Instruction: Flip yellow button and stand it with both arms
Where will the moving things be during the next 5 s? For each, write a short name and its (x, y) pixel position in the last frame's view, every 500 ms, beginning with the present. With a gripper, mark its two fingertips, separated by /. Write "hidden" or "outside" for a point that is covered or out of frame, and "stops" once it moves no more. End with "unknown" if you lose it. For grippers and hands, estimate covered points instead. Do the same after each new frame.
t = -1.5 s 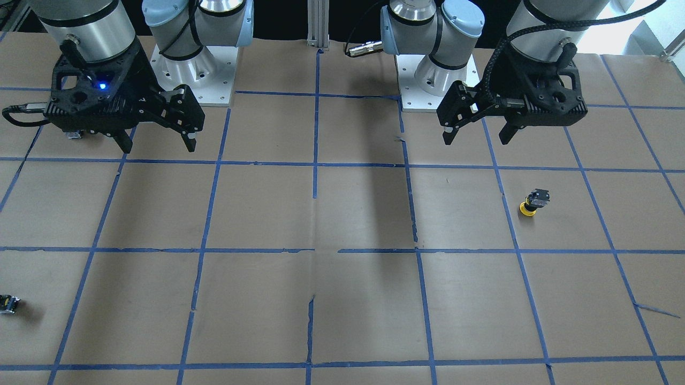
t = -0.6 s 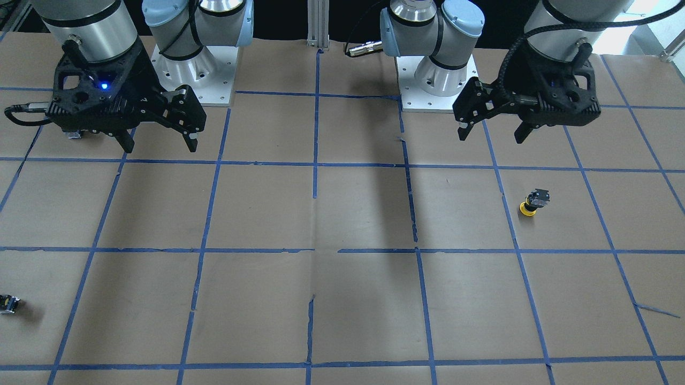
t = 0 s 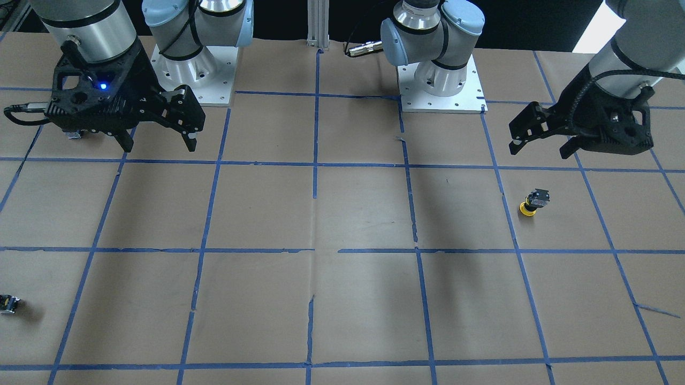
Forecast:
yellow push button: (534, 202) (534, 202) (534, 202) (534, 202) (534, 202) (534, 202) (534, 202) (522, 197) (504, 189) (485, 181) (441, 141)
robot's left gripper: (559, 157)/(513, 153) (580, 178)/(538, 174) (577, 189)/(537, 186) (566, 199)/(530, 195) (559, 205)/(525, 200) (550, 206)/(517, 202) (545, 207)/(521, 205) (543, 207)/(527, 205) (536, 199)/(521, 197) (500, 187)/(487, 183) (454, 133)/(444, 122)
robot's right gripper: (190, 147)/(132, 147) (188, 145)/(130, 145) (185, 141)/(126, 140) (184, 139)/(125, 138) (185, 138)/(126, 137) (184, 139)/(125, 138) (183, 139)/(124, 138) (183, 139)/(124, 138) (183, 138)/(124, 137) (179, 135)/(121, 133) (160, 118)/(117, 120)

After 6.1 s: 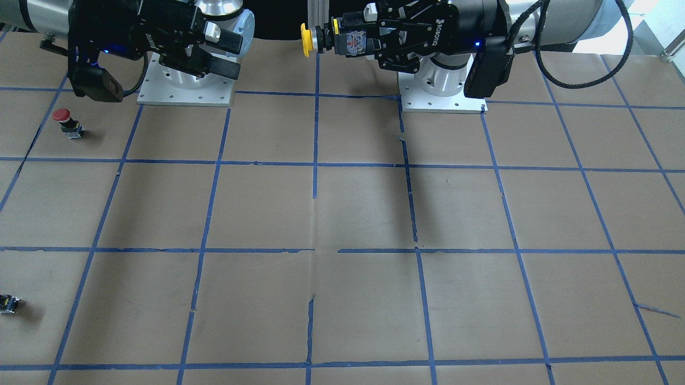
yellow push button: (334, 42) (324, 25) (318, 15) (318, 18) (318, 20) (318, 21) (318, 21) (318, 21) (306, 31) (257, 69) (208, 107)
robot's left gripper: (344, 45)/(344, 19) (334, 27)/outside (328, 19)/outside (328, 26)/outside (328, 27)/outside (328, 26)/outside (327, 27)/outside (327, 29)/outside (335, 44)/outside (336, 46)/outside (341, 51)/outside
robot's right gripper: (242, 47)/(240, 71) (263, 20)/(262, 57) outside/(274, 39) outside/(277, 35) outside/(278, 40) outside/(290, 43) outside/(300, 35) (305, 1)/(303, 28) (305, 1)/(303, 28) (289, 30)/(284, 52) (212, 99)/(203, 109)

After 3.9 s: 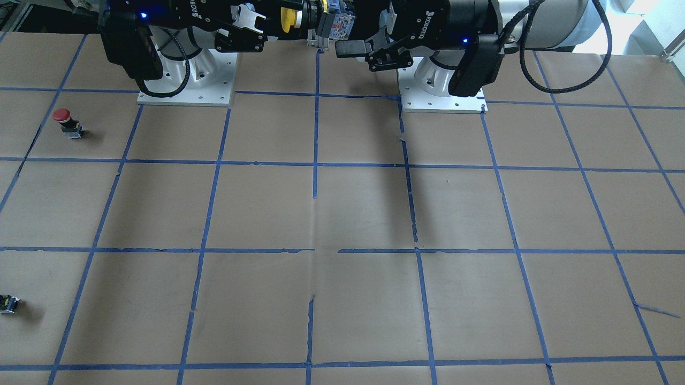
yellow push button: (318, 21) (269, 60) (220, 98) (168, 132) (108, 155) (48, 177) (25, 195) (26, 204) (29, 206) (32, 207) (36, 208)
robot's left gripper: (334, 43)/outside (336, 47)/outside (339, 48)/outside (351, 72)/(339, 25) (387, 107)/(361, 74) (446, 147)/(406, 133) (491, 145)/(443, 140) (509, 138)/(458, 135) (521, 134)/(468, 132) (533, 130)/(480, 130) (533, 129)/(480, 130)
robot's right gripper: (305, 2)/(303, 28) (299, 19)/(295, 42) (227, 83)/(219, 96) (166, 128)/(150, 128) (109, 150)/(90, 145) (51, 178)/(32, 173) (27, 197)/(8, 193) (25, 204)/(7, 202) (31, 204)/(14, 203) (33, 204)/(6, 202) (7, 192)/outside

